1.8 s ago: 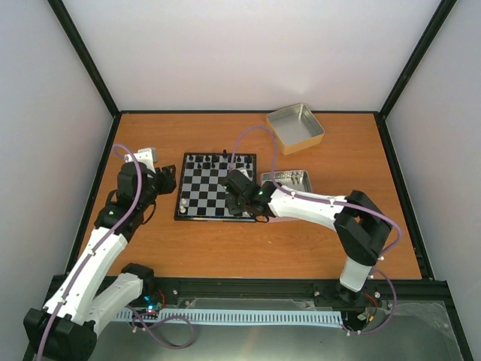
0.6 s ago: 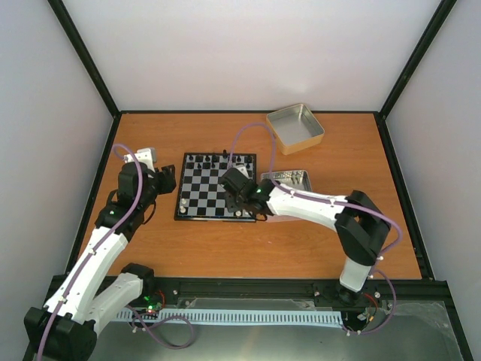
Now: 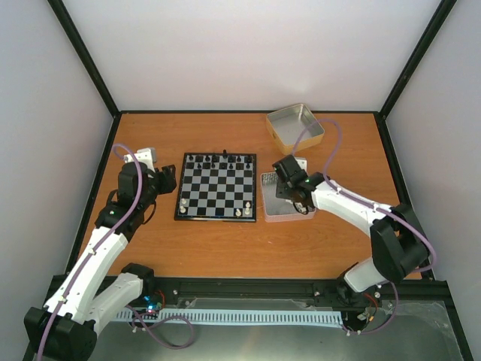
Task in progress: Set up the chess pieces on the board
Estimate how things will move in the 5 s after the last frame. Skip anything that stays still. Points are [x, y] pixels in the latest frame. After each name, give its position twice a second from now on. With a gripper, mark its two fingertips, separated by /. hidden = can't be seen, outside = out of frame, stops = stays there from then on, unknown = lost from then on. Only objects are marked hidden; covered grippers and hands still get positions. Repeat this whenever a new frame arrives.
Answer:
white chess bishop: hidden [289, 195] [289, 195] [289, 195] hidden [232, 187] [228, 190] hidden hidden hidden hidden
left gripper: [175, 187]/[175, 167] [176, 187]/[176, 167] [177, 187]/[177, 167] [178, 187]/[178, 167] [190, 187]/[193, 170] [211, 187]/[219, 177] [226, 193]/[230, 186] [230, 194]/[232, 190] [220, 199]/[221, 196] [206, 207]/[206, 203] [200, 211]/[201, 206]
right gripper: [282, 197]/[281, 187] [285, 193]/[283, 184] [286, 192]/[284, 185] [286, 194]/[284, 188] [276, 187]/[275, 183] [245, 188]/[245, 183] [229, 194]/[230, 189] [228, 197]/[230, 189] [231, 199]/[232, 190] [235, 200]/[234, 192] [237, 200]/[235, 193]

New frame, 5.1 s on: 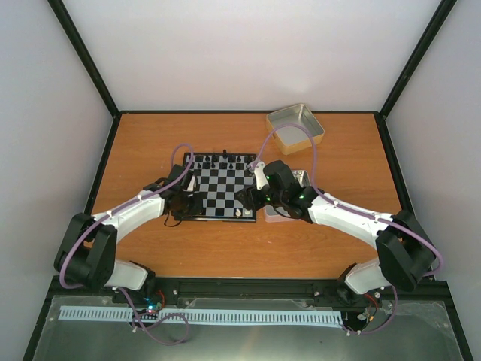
left gripper: [201, 211]/[201, 206] [204, 208]/[206, 200] [206, 208]/[208, 198] [207, 212]/[210, 201] [208, 207]/[211, 197] [208, 200]/[211, 190] [207, 199]/[210, 188] [207, 199]/[210, 188] [207, 199]/[210, 188] [208, 199]/[211, 188] [216, 180]/[223, 169]
right gripper: [237, 200]/[235, 193] [259, 195]/[257, 185] [274, 193]/[272, 181] [277, 195]/[276, 184] [280, 196]/[280, 185] [283, 197]/[282, 187] [282, 196]/[282, 188] [282, 195]/[281, 189] [282, 196]/[281, 191] [278, 191]/[278, 187] [253, 180]/[253, 177]

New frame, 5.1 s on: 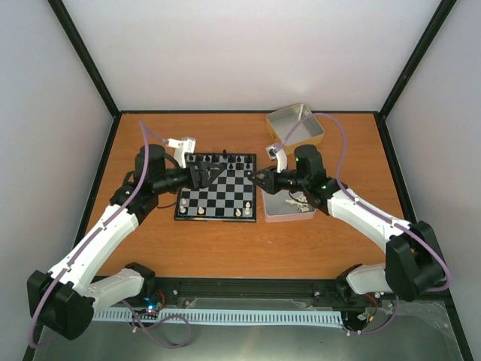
white chess pawn: hidden [236, 183] [232, 183] hidden hidden hidden hidden hidden [200, 194] hidden hidden
left gripper: [217, 176]/[225, 165] [228, 180]/[230, 174] [231, 182]/[232, 177] [233, 183]/[233, 179] [233, 183]/[234, 179] [234, 184]/[235, 180] [235, 185]/[236, 182] [230, 187]/[231, 184] [204, 195]/[204, 191] [196, 201]/[197, 197] [195, 203]/[196, 199]
right gripper: [248, 178]/[248, 175] [236, 186]/[237, 183] [231, 185]/[232, 181] [230, 184]/[231, 181] [230, 184]/[230, 180] [229, 185]/[230, 181] [230, 187]/[231, 182] [234, 191]/[236, 181] [251, 192]/[246, 182] [255, 192]/[250, 182] [256, 192]/[250, 182]

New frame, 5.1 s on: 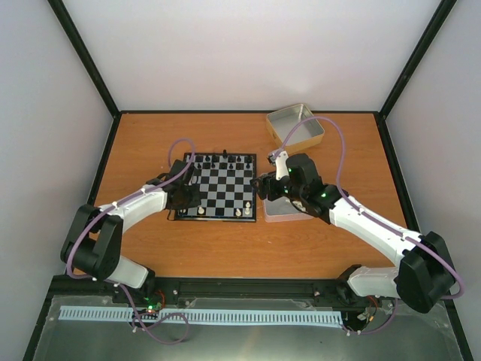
left gripper: [195, 204]/[195, 199] [195, 202]/[197, 195] [196, 191]/[198, 182] [194, 187]/[198, 175] [196, 190]/[200, 178] [196, 190]/[200, 178] [197, 190]/[201, 178] [198, 190]/[201, 178] [199, 190]/[202, 179] [201, 190]/[205, 179] [212, 189]/[218, 178]
right gripper: [256, 192]/[250, 182] [258, 192]/[254, 182] [272, 191]/[270, 180] [284, 191]/[283, 181] [289, 193]/[287, 185] [290, 194]/[288, 187] [289, 193]/[288, 187] [289, 192]/[288, 187] [286, 188]/[286, 184] [283, 183]/[283, 178] [265, 178]/[265, 174]

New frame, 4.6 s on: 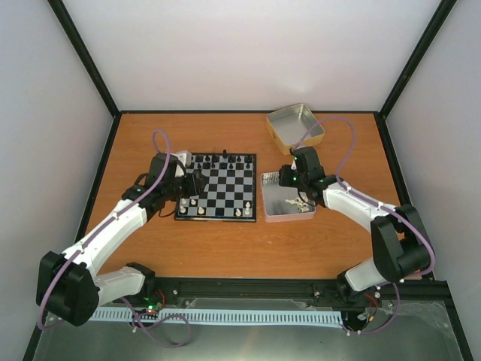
white chess pawn: hidden hidden hidden hidden [257, 220] [277, 222] [300, 225] hidden hidden hidden hidden
left gripper: [204, 189]/[208, 178] [215, 189]/[221, 178] [226, 189]/[234, 178] [223, 184]/[231, 175] [219, 180]/[226, 172] [214, 182]/[220, 174] [210, 186]/[216, 178] stops
right gripper: [280, 178]/[280, 174] [260, 178]/[261, 174] [241, 178]/[242, 174] [236, 178]/[237, 174] [233, 178]/[234, 174] [253, 192]/[253, 185] [281, 213]/[280, 202] [295, 229]/[296, 220] [290, 229]/[291, 219] [289, 227]/[290, 218] [287, 227]/[287, 217]

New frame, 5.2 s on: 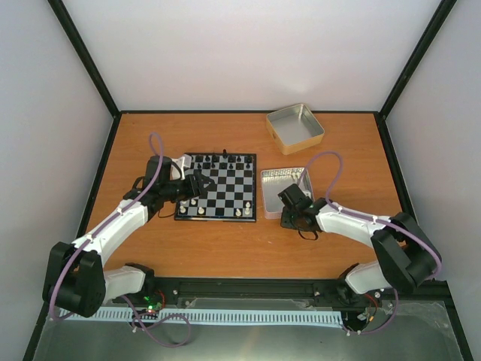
white chess pawn: hidden hidden hidden hidden hidden hidden hidden hidden [234, 202] hidden [216, 198]
left gripper: [208, 188]/[214, 181] [208, 188]/[214, 182] [208, 189]/[214, 182] [208, 189]/[214, 182] [208, 189]/[214, 182] [211, 190]/[217, 184] [220, 196]/[225, 189] [229, 201]/[233, 194] [234, 203]/[237, 198] [235, 202]/[237, 199] [225, 200]/[227, 196]
right gripper: [286, 227]/[286, 217] [286, 226]/[286, 216] [286, 225]/[285, 215] [286, 227]/[285, 218] [287, 227]/[286, 221] [280, 224]/[280, 220] [263, 217]/[262, 212] [245, 209]/[245, 205] [235, 205]/[235, 200] [234, 206]/[236, 198] [244, 205]/[244, 195]

